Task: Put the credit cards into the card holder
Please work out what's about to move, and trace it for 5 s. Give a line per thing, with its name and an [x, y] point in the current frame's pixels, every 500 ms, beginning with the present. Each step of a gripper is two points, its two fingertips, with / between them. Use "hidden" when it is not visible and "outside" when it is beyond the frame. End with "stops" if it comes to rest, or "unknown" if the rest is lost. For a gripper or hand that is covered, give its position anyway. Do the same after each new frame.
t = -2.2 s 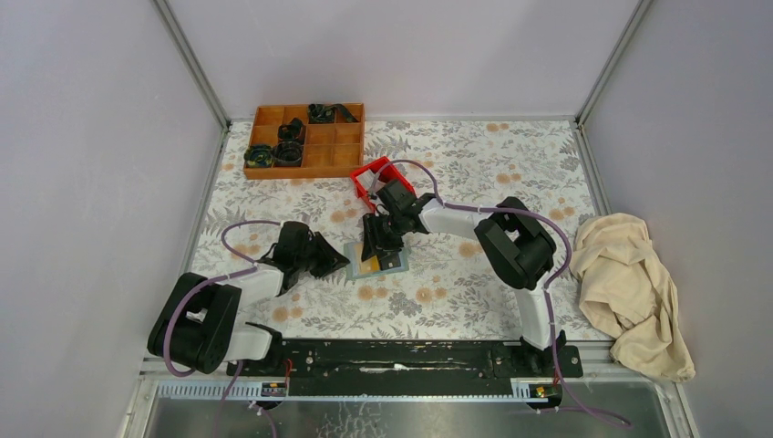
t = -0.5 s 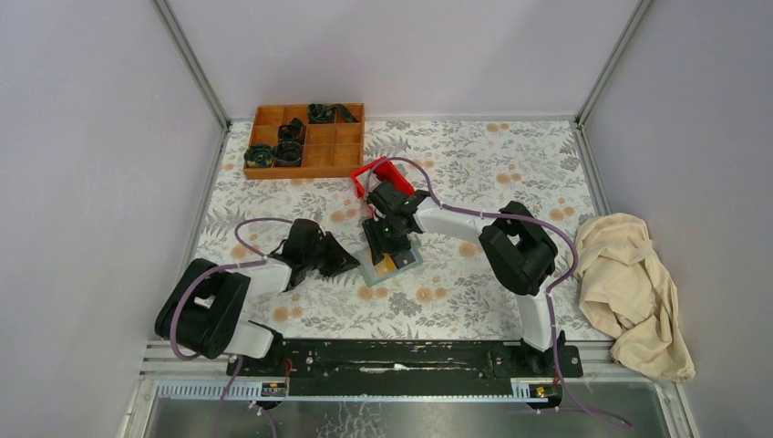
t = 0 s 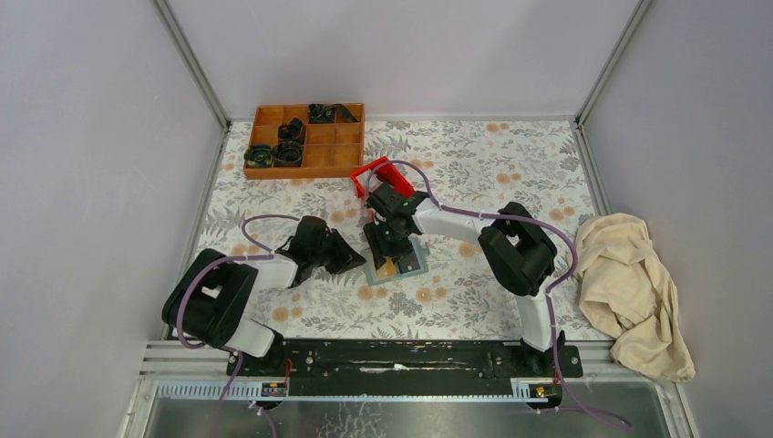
robot's left gripper: [364, 261]/[365, 260] [366, 260]/[367, 259] [366, 262]/[368, 261] [367, 263]/[368, 262] [366, 264]/[367, 263] [366, 264]/[367, 263] [361, 265]/[363, 264] [359, 272]/[360, 271] [369, 272]/[369, 272] [364, 272]/[364, 272] [360, 275]/[360, 275]
robot's right gripper: [376, 267]/[391, 262] [376, 270]/[391, 265] [376, 265]/[393, 258] [377, 258]/[395, 251] [396, 249]/[418, 239] [414, 245]/[438, 235] [419, 238]/[432, 233] [426, 248]/[428, 247] stops

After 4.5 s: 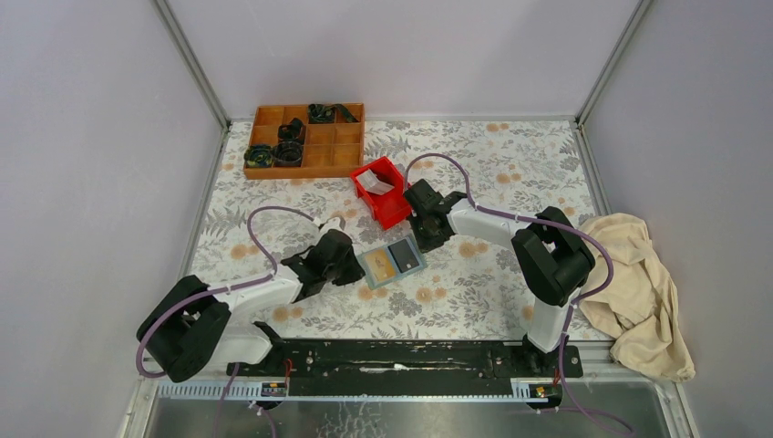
robot's left gripper: [363, 273]/[364, 273] [360, 275]/[360, 275] [358, 275]/[372, 269] [364, 272]/[378, 264] [363, 267]/[377, 260] [365, 263]/[379, 255] [371, 253]/[385, 246] [382, 244]/[395, 237] [391, 245]/[404, 239] [399, 248]/[411, 242] [403, 253]/[414, 245]

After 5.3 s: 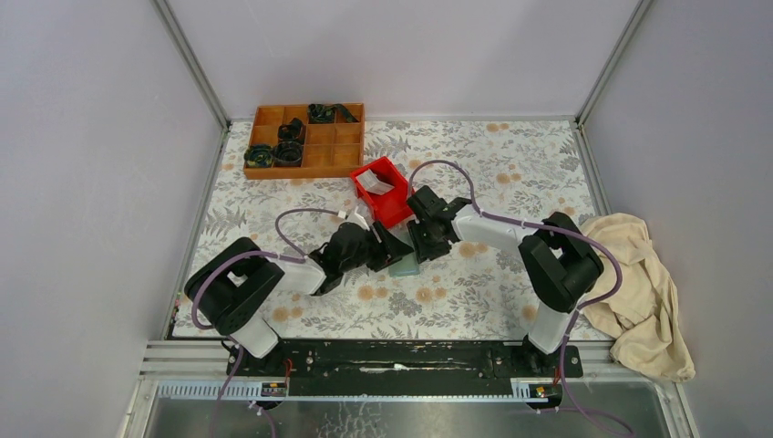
robot's left gripper: [402, 256]/[412, 248] [402, 260]/[407, 255] [402, 263]/[404, 262] [404, 262]/[405, 262] [405, 262]/[406, 261] [407, 261]/[407, 261] stops
robot's right gripper: [420, 260]/[429, 258] [420, 257]/[431, 254] [414, 246]/[424, 244] [415, 246]/[422, 244] [418, 246]/[420, 245] [420, 246]/[420, 246] [418, 247]/[419, 247] [416, 245]/[416, 245] stops

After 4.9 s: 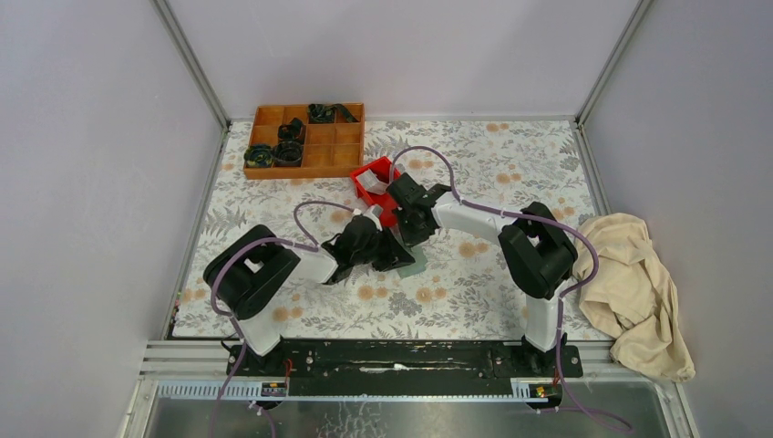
robot's left gripper: [410, 259]/[412, 258] [390, 263]/[394, 261] [391, 265]/[395, 263] [392, 265]/[397, 263] stops

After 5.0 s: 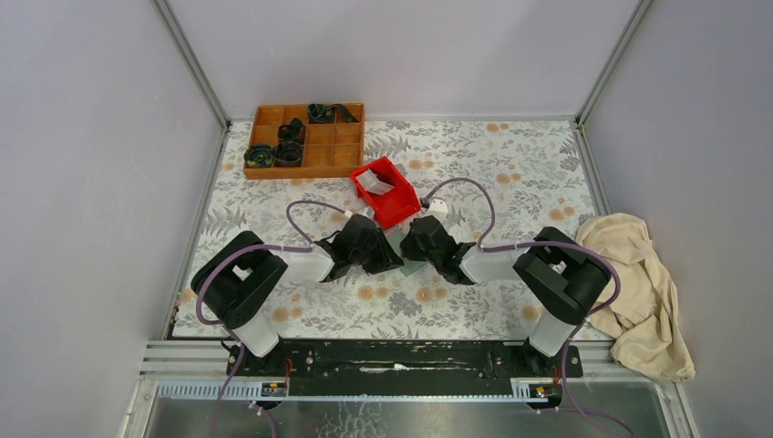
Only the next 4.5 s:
green card holder: [407, 254] [407, 255] [417, 264] [417, 263] [418, 264] [422, 260] stops
robot's left gripper: [397, 264]/[402, 262] [396, 266]/[402, 263] [382, 256]/[392, 252] [386, 262]/[390, 260] [398, 272]/[402, 271] [406, 260]/[411, 259] [393, 255]/[400, 254] [361, 201]/[376, 199] [295, 205]/[326, 195] [287, 212]/[318, 201]
robot's right gripper: [404, 249]/[404, 249] [396, 248]/[400, 249] [404, 255]/[416, 252] [425, 233]/[428, 232] [443, 260]/[443, 260] [443, 272]/[443, 272] [441, 261]/[441, 261] [446, 216]/[474, 212] [491, 191]/[524, 196] [487, 192]/[522, 199]

